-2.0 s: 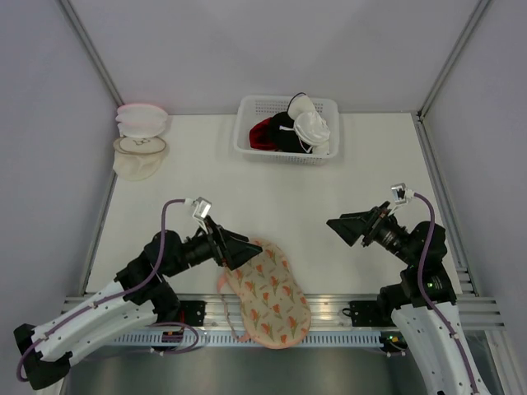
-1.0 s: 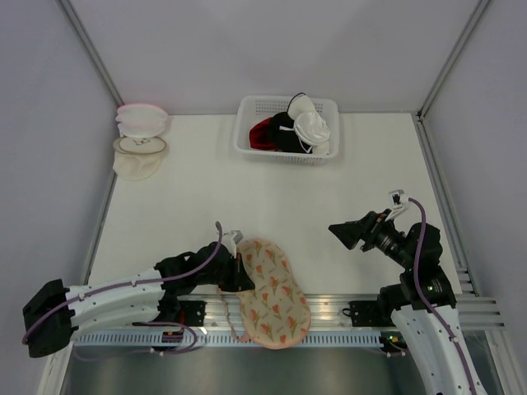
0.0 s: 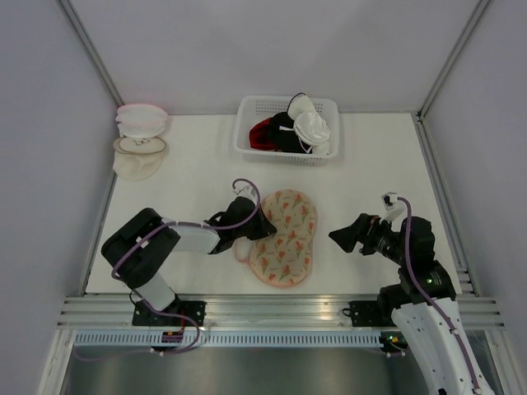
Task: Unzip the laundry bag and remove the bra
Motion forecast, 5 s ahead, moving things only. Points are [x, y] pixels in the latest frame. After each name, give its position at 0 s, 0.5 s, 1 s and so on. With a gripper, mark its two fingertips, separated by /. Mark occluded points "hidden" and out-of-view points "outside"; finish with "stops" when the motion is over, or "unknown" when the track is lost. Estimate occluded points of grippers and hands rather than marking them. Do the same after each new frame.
peach floral laundry bag: [282, 238] [281, 229] [280, 221] [281, 219] [282, 223] [275, 219] [272, 222] [277, 220] [287, 225] stops
robot's left gripper: [275, 229]/[275, 229] [273, 199]/[273, 199] [280, 214]/[289, 213] [284, 246]/[284, 246] [264, 253]/[264, 253] [242, 220]/[242, 220] [252, 209]/[252, 209] [250, 233]/[250, 233] [263, 207]/[263, 207] [246, 204]/[266, 202] [252, 262]/[264, 257]
robot's right gripper: [330, 233]/[349, 232] [328, 234]/[346, 237] [318, 230]/[338, 233] [323, 213]/[323, 213] [325, 212]/[325, 212] [304, 220]/[304, 220] [293, 234]/[293, 234] [290, 235]/[290, 235] [279, 251]/[279, 251] [278, 247]/[278, 247] [272, 229]/[282, 225]

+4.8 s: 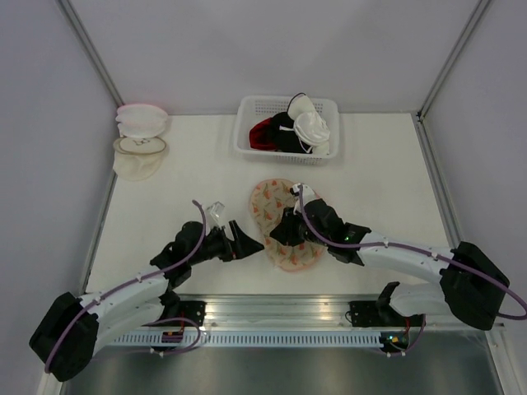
peach floral laundry bag: [287, 225] [287, 225] [286, 225] [284, 223] [280, 215] [275, 216] [275, 216] [276, 216] [277, 216] [278, 219] [284, 220]
robot's left gripper: [249, 248]/[263, 245] [262, 259]/[273, 253] [273, 247]/[283, 239] [276, 249]/[276, 249] [276, 227]/[276, 227] [271, 232]/[271, 232] stops
robot's right gripper: [271, 234]/[274, 232] [280, 229]/[290, 226] [286, 242]/[298, 239] [295, 250]/[295, 250] [278, 275]/[288, 270] [273, 268]/[289, 263] [276, 260]/[290, 256] [274, 253]/[283, 251] [283, 252]/[283, 252] [293, 256]/[293, 256] [311, 257]/[311, 257]

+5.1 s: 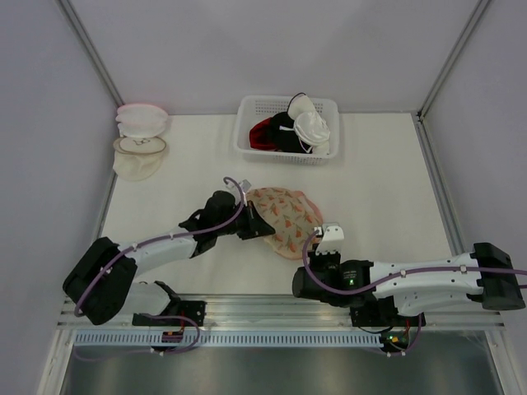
peach floral laundry bag: [286, 221] [316, 221] [312, 219] [310, 220] [309, 220] [314, 218] [317, 219] [310, 228] [303, 233] stops
robot's left gripper: [273, 230]/[273, 230] [271, 216]/[289, 213] [260, 261]/[274, 248] [278, 254]/[283, 245] [281, 247]/[281, 247] [282, 240]/[282, 240] [272, 221]/[288, 213] [253, 253]/[267, 239] [265, 247]/[277, 233] [271, 243]/[271, 243] [267, 233]/[267, 233]
robot's right gripper: [314, 257]/[314, 257] [307, 256]/[307, 256] [291, 257]/[291, 257] [281, 259]/[281, 259] [292, 261]/[292, 261] [322, 251]/[322, 251] [312, 250]/[312, 250] [283, 254]/[283, 254] [273, 257]/[273, 257] [272, 254]/[272, 254] [299, 253]/[299, 253]

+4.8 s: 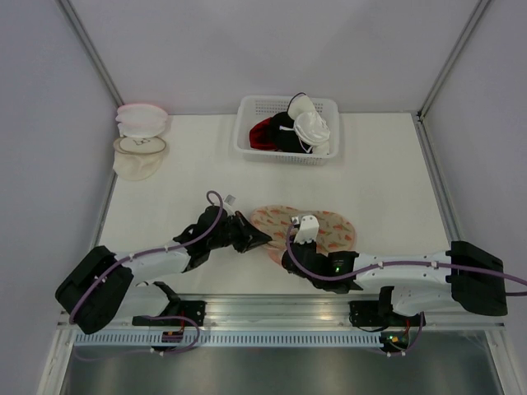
peach floral laundry bag: [302, 235] [297, 227] [294, 220] [288, 218] [286, 217] [281, 211] [304, 204] [312, 210] [310, 216] [306, 218] [304, 219]
black lace bra: hidden [288, 225] hidden [284, 218] [284, 217] [280, 211] hidden hidden hidden hidden hidden
robot's left gripper: [270, 238]/[270, 238] [257, 216]/[257, 216] [262, 208]/[274, 197] [260, 244]/[274, 233] [278, 250]/[280, 249] [276, 238]/[276, 238] [277, 217]/[279, 216] [260, 243]/[275, 234] [277, 248]/[279, 246] [277, 244]/[277, 244] [273, 246]/[277, 242]
robot's right gripper: [288, 253]/[288, 253] [317, 250]/[317, 250] [312, 252]/[312, 252] [278, 257]/[278, 257] [277, 256]/[277, 256] [293, 257]/[293, 257] [307, 253]/[307, 253] [291, 256]/[291, 256] [275, 259]/[275, 259] [290, 263]/[290, 263] [309, 260]/[309, 260]

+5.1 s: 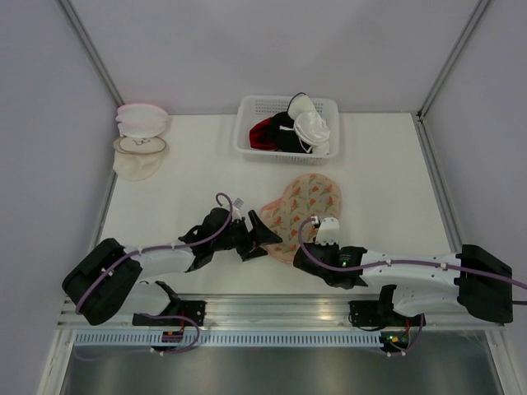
peach floral laundry bag: [304, 219] [307, 220] [308, 221] [308, 221] [311, 220] [324, 218] [336, 222] stops
black lace bra: hidden hidden hidden hidden [315, 221] [315, 220] [316, 220] [316, 220] [316, 220] [313, 219] [315, 200]
robot's left gripper: [268, 251]/[281, 240] [255, 247]/[268, 236] [248, 254]/[262, 243] [241, 258]/[255, 247] [239, 261]/[253, 251] [239, 263]/[254, 251] [240, 260]/[255, 249] [246, 259]/[261, 250] stops
robot's right gripper: [318, 259]/[318, 259] [337, 242]/[355, 245] [293, 243]/[309, 238] [274, 244]/[286, 238] [291, 235]/[291, 235] [374, 210]/[374, 210] [382, 199]/[405, 212] [335, 208]/[355, 215] [324, 210]/[337, 215] [320, 217]/[321, 218] [318, 180]/[318, 180]

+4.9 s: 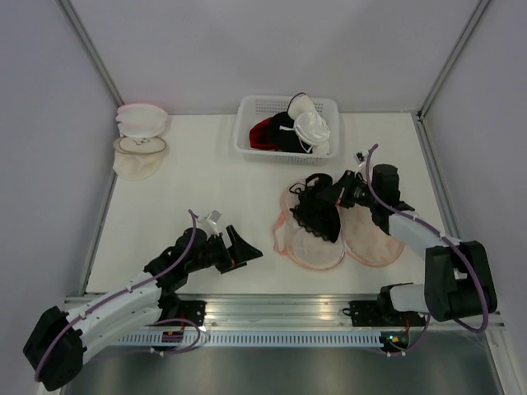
peach floral laundry bag: [340, 223] [340, 223] [340, 223] [340, 223] [340, 223] [340, 223] [340, 223] [339, 222] [332, 221] [314, 220] [291, 235]
black lace bra: [317, 208] [306, 160] [293, 118] [287, 123] [292, 123] stops
robot's left gripper: [247, 261]/[261, 253] [248, 261]/[261, 253] [247, 262]/[260, 254] [243, 268]/[257, 259] [243, 266]/[256, 258] [242, 266]/[255, 258] [242, 267]/[255, 259] [243, 270]/[255, 262] [243, 270]/[255, 262] [243, 266]/[254, 259] [237, 264]/[249, 256]
robot's right gripper: [318, 195]/[318, 195] [312, 136]/[312, 136] [302, 87]/[302, 87] [305, 123]/[305, 123] [307, 113]/[324, 119] [345, 133]/[366, 142] [389, 216]/[408, 229] [390, 218]/[403, 229] [389, 214]/[389, 214] [327, 195]/[327, 195] [277, 214]/[289, 210]

